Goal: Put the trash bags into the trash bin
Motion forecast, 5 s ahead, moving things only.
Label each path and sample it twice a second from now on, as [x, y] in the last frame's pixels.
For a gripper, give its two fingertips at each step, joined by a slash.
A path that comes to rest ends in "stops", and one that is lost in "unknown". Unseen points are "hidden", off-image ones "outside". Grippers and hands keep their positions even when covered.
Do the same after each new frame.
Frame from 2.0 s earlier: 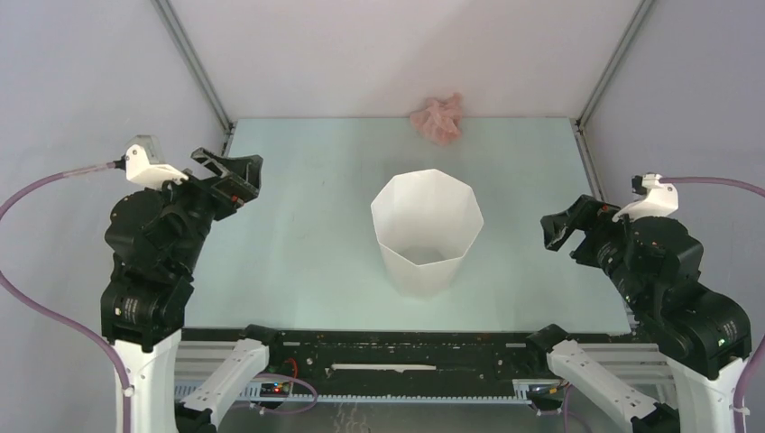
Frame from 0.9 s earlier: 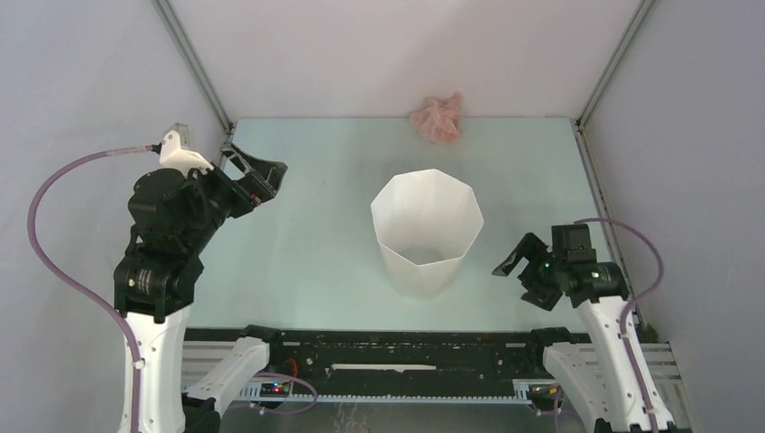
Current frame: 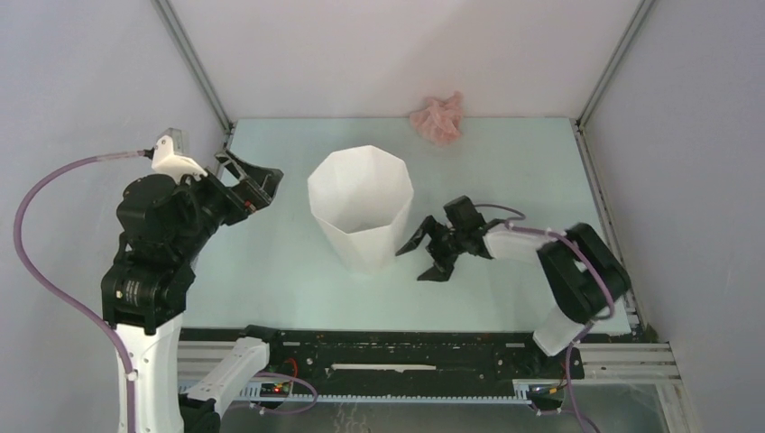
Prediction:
white trash bin: [361, 206] [321, 187] stops
pink plastic trash bag: [438, 120] [438, 120] [438, 120] [438, 121] [442, 173] [416, 280] [419, 283] [419, 283] [416, 283] [413, 279] [396, 262]
robot's left gripper: [248, 186]/[280, 170] [231, 170]/[266, 157] [235, 152]/[273, 143] [256, 136]/[294, 129] [302, 138]/[338, 142] [385, 232]/[417, 250] [394, 271]/[426, 279] [398, 258]/[425, 262] [400, 266]/[425, 267] [412, 259]/[412, 259] [413, 225]/[413, 225]
robot's right gripper: [398, 255]/[417, 277] [378, 206]/[400, 221] [436, 129]/[454, 147] [443, 122]/[451, 132] [447, 184]/[447, 184] [435, 298]/[437, 298] [437, 286]/[454, 286] [466, 271]/[484, 278] [465, 275]/[484, 283] [465, 261]/[489, 277] [450, 267]/[466, 285]

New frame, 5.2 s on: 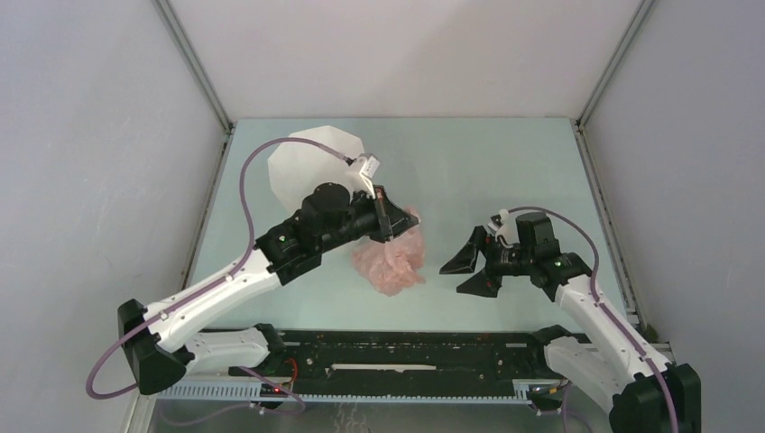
pink plastic trash bag: [391, 256] [405, 256] [400, 250] [407, 255] [434, 223] [466, 180] [441, 256] [435, 171] [424, 262] [412, 266] [408, 265]
robot's left gripper: [417, 219]/[417, 219] [431, 216]/[431, 216] [434, 214]/[434, 214] [437, 219]/[437, 219] [432, 220]/[432, 220] [443, 143]/[443, 143] [399, 247]/[399, 247] [378, 143]/[378, 143] [378, 228]/[378, 228] [373, 254]/[373, 254] [360, 271]/[360, 271]
robot's right gripper: [442, 270]/[457, 288] [434, 274]/[437, 283] [423, 273]/[428, 297] [432, 257]/[430, 282] [457, 261]/[457, 261] [488, 145]/[488, 145] [474, 279]/[474, 279] [487, 186]/[487, 186] [466, 265]/[467, 265] [453, 257]/[482, 260] [428, 264]/[446, 272]

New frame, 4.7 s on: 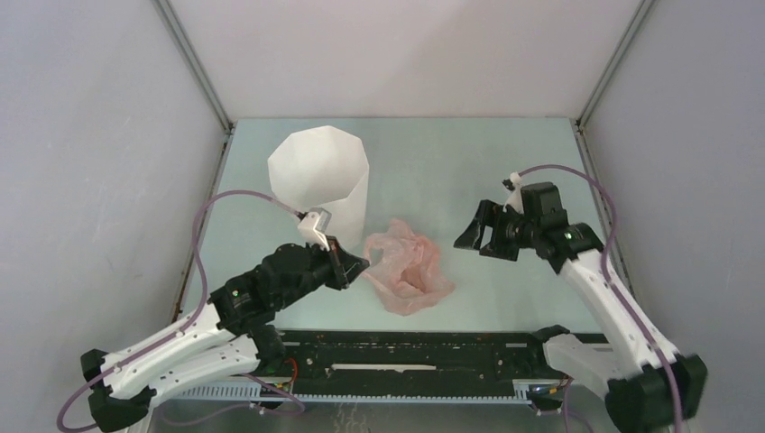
pink plastic trash bag: [408, 269] [408, 263] [415, 232] [415, 201] [390, 253] [390, 252] [430, 197] [438, 206] [414, 153] [418, 237] [419, 230]
robot's left gripper: [367, 261]/[367, 261] [359, 272]/[359, 272] [377, 197]/[377, 197] [366, 270]/[366, 270] [356, 278]/[356, 278] [352, 280]/[352, 280] [348, 267]/[348, 267] [375, 177]/[375, 177] [372, 130]/[372, 130] [380, 285]/[380, 285] [373, 212]/[373, 212]
robot's right gripper: [455, 245]/[479, 252] [422, 263]/[436, 267] [469, 173]/[469, 173] [441, 274]/[465, 268] [439, 234]/[458, 238] [399, 237]/[419, 234] [458, 201]/[458, 201] [490, 187]/[490, 187] [479, 128]/[479, 128] [451, 263]/[451, 263] [450, 183]/[450, 183]

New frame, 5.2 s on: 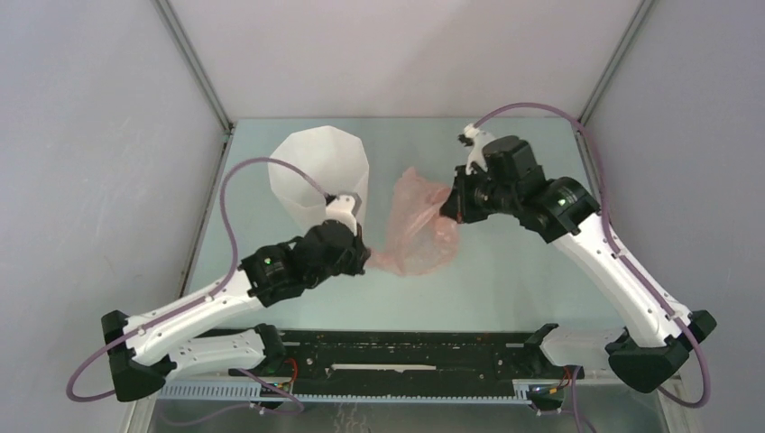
pink plastic trash bag: [420, 227] [418, 283] [420, 312] [418, 313] [423, 268] [440, 205] [446, 185] [444, 177] [441, 178] [439, 177] [439, 184]
robot's left gripper: [369, 251]/[369, 251] [350, 279]/[350, 279] [348, 276]/[348, 276] [346, 259]/[346, 259] [431, 191]/[431, 191] [455, 117]/[455, 117] [425, 117]/[425, 117] [429, 118]/[429, 118] [428, 123]/[428, 123] [430, 120]/[430, 120] [442, 128]/[442, 128]
robot's right gripper: [442, 210]/[442, 210] [397, 254]/[412, 249] [450, 263]/[468, 260] [454, 312]/[474, 306] [458, 244]/[477, 250] [494, 238]/[514, 247] [478, 242]/[492, 250] [464, 227]/[479, 233] [433, 229]/[455, 223] [431, 215]/[453, 208] [451, 202]/[471, 202]

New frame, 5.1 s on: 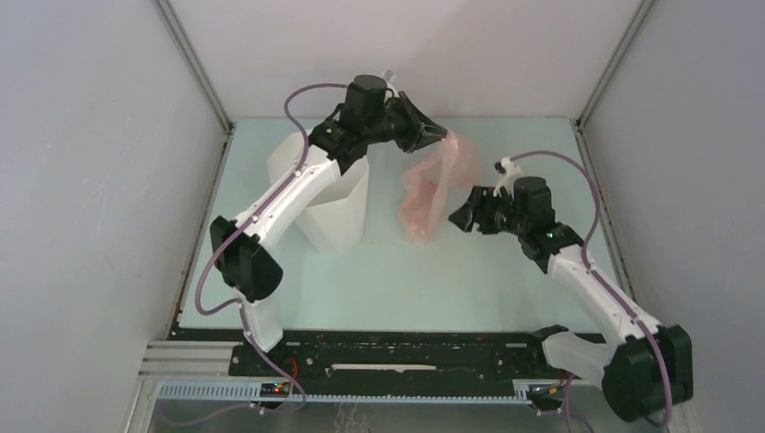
pink plastic trash bag: [439, 185] [442, 217] [449, 200] [451, 199] [449, 200] [441, 197] [440, 198] [438, 199] [435, 197] [436, 189] [451, 181]
robot's left gripper: [449, 134]/[449, 134] [442, 146]/[442, 146] [424, 132]/[424, 132] [423, 136]/[423, 136] [422, 137]/[422, 137] [424, 136]/[424, 136] [424, 136]/[424, 136] [427, 138]/[427, 138] [428, 140]/[428, 140] [423, 140]/[423, 140] [401, 123]/[401, 123]
robot's right gripper: [451, 217]/[471, 217] [463, 263]/[483, 265] [474, 251]/[491, 259] [486, 256]/[503, 270] [452, 258]/[471, 260] [438, 235]/[453, 235] [434, 248]/[449, 247] [418, 237]/[436, 232] [410, 231]/[421, 226] [424, 220]/[424, 220] [496, 227]/[496, 227]

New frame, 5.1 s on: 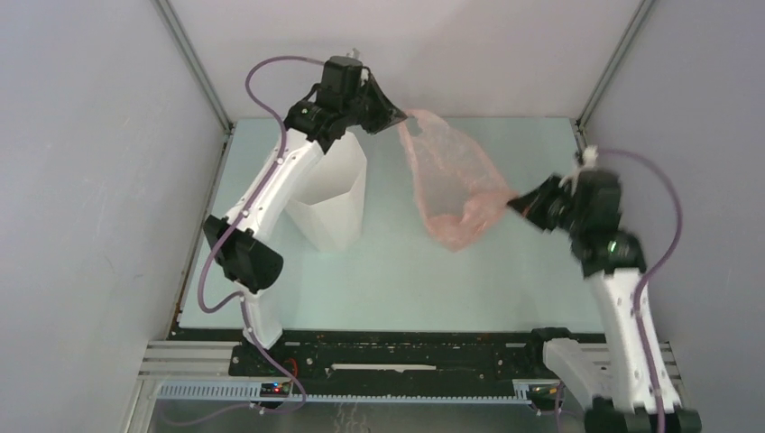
pink plastic trash bag: [454, 179] [492, 104] [466, 185] [469, 119] [428, 175] [444, 195] [437, 239] [429, 248] [421, 221] stops
robot's left gripper: [405, 116]/[405, 116] [396, 132]/[396, 132] [429, 153]/[429, 153] [392, 196]/[392, 196] [355, 133]/[355, 133] [403, 213]/[403, 213] [341, 130]/[341, 130] [390, 190]/[390, 190] [380, 172]/[380, 172] [386, 170]/[386, 170] [389, 171]/[389, 171]
robot's right gripper: [510, 204]/[510, 204] [536, 190]/[536, 190] [522, 158]/[522, 158] [499, 232]/[499, 232] [514, 209]/[514, 209] [482, 268]/[482, 268] [506, 221]/[506, 221] [489, 249]/[489, 249] [483, 239]/[505, 248] [493, 242]/[511, 262] [474, 245]/[489, 261]

